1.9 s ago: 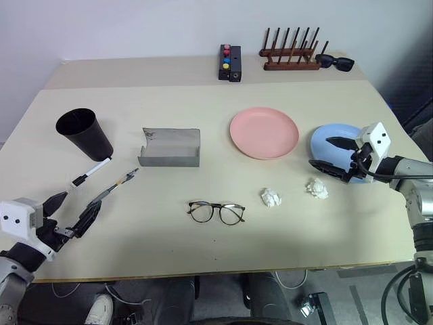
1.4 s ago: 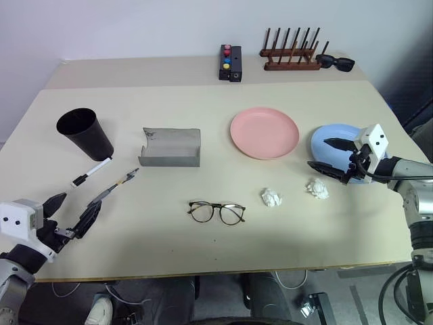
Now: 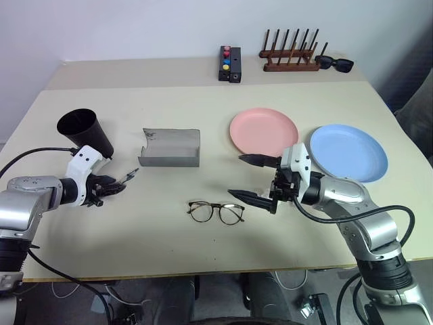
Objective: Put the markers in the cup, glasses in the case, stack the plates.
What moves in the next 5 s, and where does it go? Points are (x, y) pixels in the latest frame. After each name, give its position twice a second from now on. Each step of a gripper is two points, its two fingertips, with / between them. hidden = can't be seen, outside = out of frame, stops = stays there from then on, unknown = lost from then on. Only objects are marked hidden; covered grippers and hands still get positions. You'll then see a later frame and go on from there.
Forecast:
grey pen: (114, 187) (113, 172) (77, 97) (59, 76) (60, 92) hidden (78, 135) stops
white marker with black cap: (91, 172) (91, 172) (91, 172) (91, 172) (91, 172) (91, 172) (86, 174) (83, 175) (83, 175) (96, 167) (111, 126)
left gripper: (116, 179)/(127, 186) (118, 166)/(120, 168) (76, 91)/(81, 92) (53, 70)/(60, 70) (52, 87)/(59, 86) (49, 92)/(70, 90) (67, 116)/(97, 122) (73, 154)/(100, 168) (75, 174)/(98, 186) (96, 170)/(99, 172) (110, 134)/(115, 136)
right gripper: (238, 157)/(227, 191) (224, 154)/(212, 188) (204, 129)/(188, 164) (195, 120)/(177, 154) (194, 120)/(176, 153) (194, 120)/(175, 153) (194, 121)/(176, 154) (189, 134)/(175, 170) (188, 144)/(176, 181) (190, 140)/(177, 177) (192, 127)/(176, 163)

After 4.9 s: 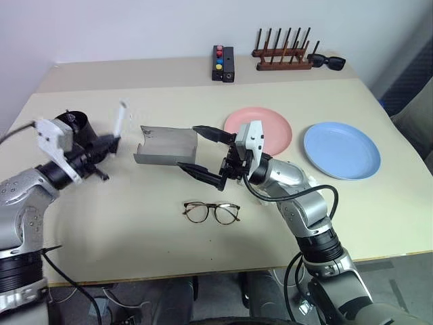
white marker with black cap: (117, 128) (89, 118) (61, 107) (45, 101) hidden hidden hidden hidden hidden hidden hidden
grey glasses case: (166, 147) (166, 147) (166, 147) (166, 147) (166, 147) (166, 147) (166, 147) (164, 157) (166, 168) (169, 177) (170, 180)
left gripper: (116, 136)/(120, 139) (89, 124)/(94, 126) (62, 113)/(68, 112) (54, 107)/(62, 108) (95, 115)/(108, 125) (136, 122)/(154, 141) (149, 148)/(159, 168) (155, 172)/(159, 178) (155, 188)/(159, 191) (156, 198)/(160, 200) (161, 189)/(162, 202)
right gripper: (192, 127)/(177, 162) (190, 128)/(175, 163) (188, 128)/(173, 163) (190, 130)/(175, 164) (201, 136)/(188, 170) (212, 142)/(202, 176) (216, 145)/(207, 181) (219, 148)/(209, 182) stops

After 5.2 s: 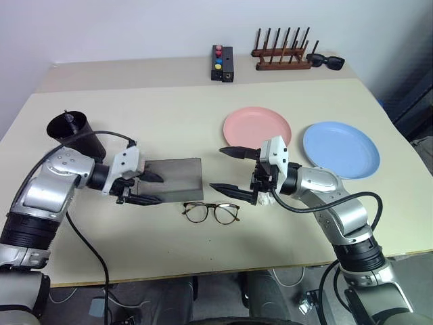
grey pen: (78, 135) (82, 133) (85, 132) stops
round-framed eyeglasses: (211, 213) (213, 212) (215, 212) (214, 214) (214, 217) (215, 216) (219, 214) (213, 188) (165, 178) (170, 185) (173, 187)
left gripper: (164, 181)/(163, 201) (208, 190)/(203, 222) (218, 195)/(211, 224) (220, 208)/(216, 216) (219, 211)/(216, 215) (220, 212)/(217, 216) (222, 214)/(220, 217) (217, 188)/(215, 191) (169, 177)/(168, 180) (176, 186)/(177, 190) (175, 178)/(174, 192)
right gripper: (219, 150)/(209, 184) (247, 158)/(236, 189) (255, 168)/(245, 199) (257, 170)/(246, 200) (257, 168)/(247, 199) (257, 167)/(246, 199) (258, 165)/(247, 197) (264, 160)/(253, 191) (250, 164)/(241, 196) (244, 166)/(235, 198) (244, 166)/(235, 199)

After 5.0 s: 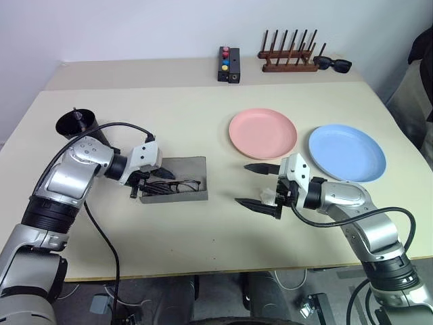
pink plate: (262, 133) (262, 133) (262, 133) (262, 133) (262, 133) (262, 133) (265, 129) (302, 108) (331, 123) (343, 141) (350, 152)
left gripper: (175, 178)/(174, 192) (176, 173)/(174, 183) (174, 167)/(174, 172) (174, 181)/(173, 184) (176, 175)/(175, 178) (172, 177)/(171, 179) (177, 179)/(177, 181) (191, 175)/(191, 177) (204, 177)/(204, 179) (216, 180)/(216, 183) (226, 185)/(226, 187)
right gripper: (244, 166)/(235, 199) (238, 166)/(229, 199) (230, 165)/(221, 199) (228, 164)/(218, 197) (231, 159)/(221, 193) (262, 135)/(249, 163) (261, 151)/(258, 155) (287, 141)/(286, 144) (313, 153)/(306, 164) (323, 166)/(311, 189) (325, 174)/(310, 199)

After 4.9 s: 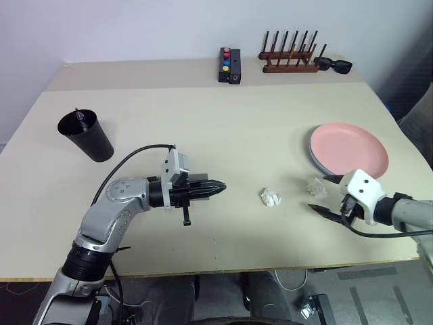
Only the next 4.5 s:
crumpled white paper ball: (316, 188) (329, 173) (342, 158) (352, 165) (352, 165) (352, 165) hidden hidden hidden hidden
crumpled white paper ball: (271, 197) (271, 197) (271, 197) (271, 197) (271, 197) (281, 186) (327, 143) (326, 151) (325, 155) (325, 155)
left gripper: (226, 185)/(226, 187) (228, 184)/(228, 186) (231, 182)/(231, 184) (229, 180)/(229, 182) (223, 180)/(223, 182) (221, 180)/(221, 182) (213, 177)/(213, 179) (175, 176)/(175, 179) (134, 182)/(135, 184) (108, 192)/(109, 194)
right gripper: (323, 177)/(307, 204) (332, 163)/(320, 181) (341, 148)/(332, 159) (336, 134)/(315, 156) (281, 180)/(271, 199) (284, 183)/(279, 189) (326, 142)/(321, 148) (312, 144)/(302, 158) (304, 149)/(291, 168) (303, 156)/(292, 174)

